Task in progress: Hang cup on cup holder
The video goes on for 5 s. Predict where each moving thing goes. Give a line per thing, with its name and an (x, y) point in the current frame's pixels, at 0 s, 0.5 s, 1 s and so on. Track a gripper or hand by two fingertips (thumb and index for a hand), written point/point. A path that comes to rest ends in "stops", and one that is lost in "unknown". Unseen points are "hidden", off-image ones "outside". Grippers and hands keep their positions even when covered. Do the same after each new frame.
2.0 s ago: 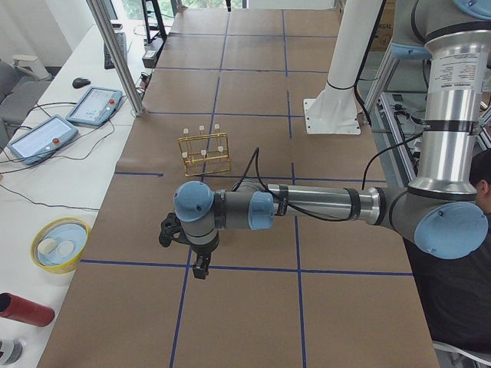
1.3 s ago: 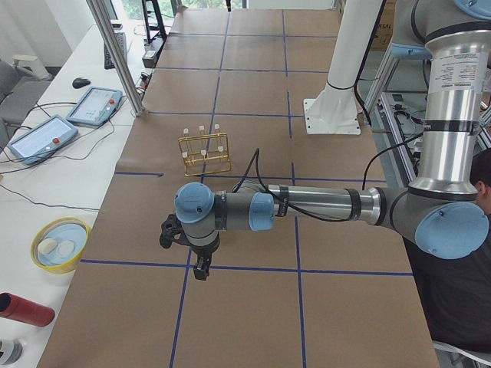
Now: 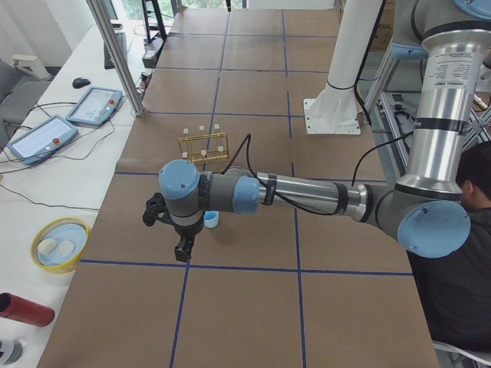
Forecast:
robot's left gripper: (188, 257)/(199, 230) (179, 251)/(192, 225) (172, 248)/(186, 223) (177, 227)/(189, 203) (186, 204)/(195, 183) (197, 194)/(204, 174) (205, 197)/(211, 176) (209, 209)/(214, 188) (210, 215)/(215, 194) (213, 218)/(217, 197) (213, 218)/(218, 199)

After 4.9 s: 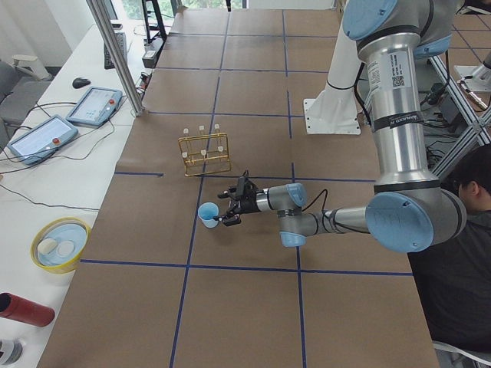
robot's left gripper: (213, 218)/(218, 198) (212, 222)/(216, 202) (211, 223)/(215, 204) (211, 225)/(215, 206) (210, 229)/(214, 210) (210, 227)/(214, 209) (210, 228)/(214, 210) (209, 228)/(212, 209) (203, 226)/(207, 207) (202, 228)/(206, 211) (203, 228)/(206, 213)

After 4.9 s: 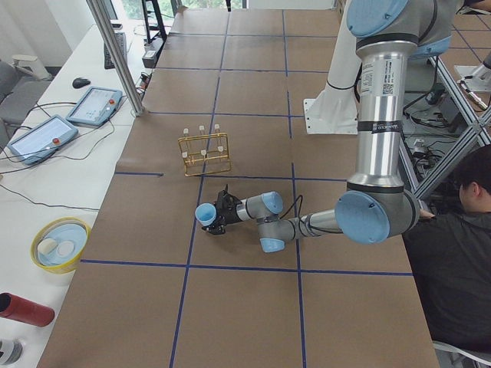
light blue cup: (206, 215) (205, 205) (206, 191) (209, 168) (206, 159) (202, 154) (197, 151) (207, 147) (217, 144) stops
person's hand: (435, 216)/(427, 211) outside outside outside outside outside outside (458, 199)/(457, 193) (446, 181)/(447, 174) (441, 175)/(444, 168) (437, 179)/(435, 173)
robot's left gripper: (203, 228)/(206, 213) (202, 222)/(205, 208) (201, 204)/(207, 192) (201, 181)/(208, 170) (196, 167)/(205, 164) (189, 155)/(196, 162) (186, 150)/(189, 164) (198, 138)/(198, 155) (208, 134)/(207, 153) (211, 132)/(210, 151) (212, 134)/(211, 151)

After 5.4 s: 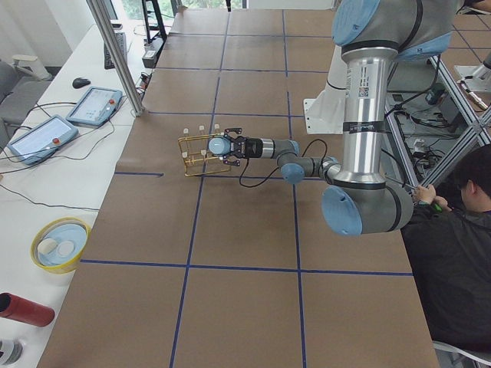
robot's left gripper: (212, 137)/(211, 154) (210, 139)/(210, 156) (209, 140)/(208, 156) (209, 140)/(208, 156) (208, 142)/(208, 157) (208, 143)/(208, 159) (208, 143)/(209, 159) (211, 140)/(211, 162) (212, 138)/(211, 160) (215, 143)/(215, 166) (218, 146)/(217, 166)

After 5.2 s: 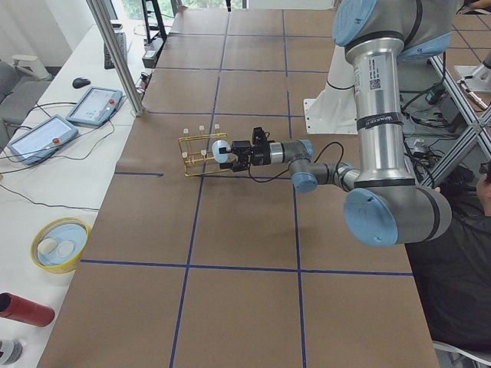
robot's left gripper: (218, 152)/(219, 166) (218, 154)/(224, 153) (215, 158)/(223, 146) (212, 167)/(221, 149) (224, 186)/(227, 165) (220, 201)/(222, 178) (174, 235)/(184, 211) (177, 278)/(188, 250) (200, 287)/(209, 258) (207, 284)/(215, 255) (206, 276)/(215, 248)

